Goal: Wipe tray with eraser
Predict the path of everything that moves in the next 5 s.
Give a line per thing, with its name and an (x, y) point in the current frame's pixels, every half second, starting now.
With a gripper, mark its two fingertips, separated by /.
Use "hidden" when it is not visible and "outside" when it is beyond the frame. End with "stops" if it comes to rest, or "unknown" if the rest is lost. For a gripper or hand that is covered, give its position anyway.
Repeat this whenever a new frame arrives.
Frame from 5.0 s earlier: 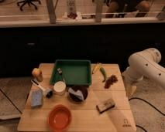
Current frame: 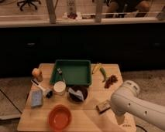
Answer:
robot's right gripper: (120, 123)/(108, 103) (116, 124)/(105, 104) (114, 123)/(104, 103) (112, 122)/(103, 103) (111, 122)/(102, 103) (109, 122)/(102, 104) (109, 122)/(101, 104) (108, 122)/(102, 104) (108, 122)/(102, 103) (109, 119)/(103, 101) (109, 117)/(103, 101)

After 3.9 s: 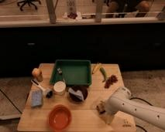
rectangular board eraser: (106, 106) (106, 106) (106, 106) (105, 104) (104, 101) (103, 98) (102, 95) (101, 92) (100, 89) (99, 86) (97, 84)
robot's right gripper: (108, 122)/(102, 103) (109, 120)/(102, 102) (110, 118)/(103, 101) (108, 111)/(106, 105) (107, 108)/(107, 107) (107, 108)/(107, 107) (107, 106)/(107, 105) (104, 102)/(104, 101) (100, 97)/(99, 96) (96, 92)/(96, 91) (94, 87)/(94, 86)

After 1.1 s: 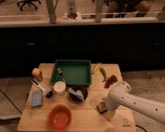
rectangular board eraser: (106, 106) (105, 103) (104, 100) (103, 97) (101, 94) (100, 92) (99, 89) (98, 86) (97, 83) (96, 80) (95, 77)
robot's right gripper: (109, 117)/(103, 101) (108, 110)/(106, 106) (107, 108)/(107, 107) (107, 107)/(107, 106) (107, 105)/(107, 104) (104, 101)/(103, 100) (99, 96)/(99, 95) (96, 90)/(95, 89) (94, 86)/(94, 85) (93, 80)/(93, 79) (94, 76)/(94, 75)

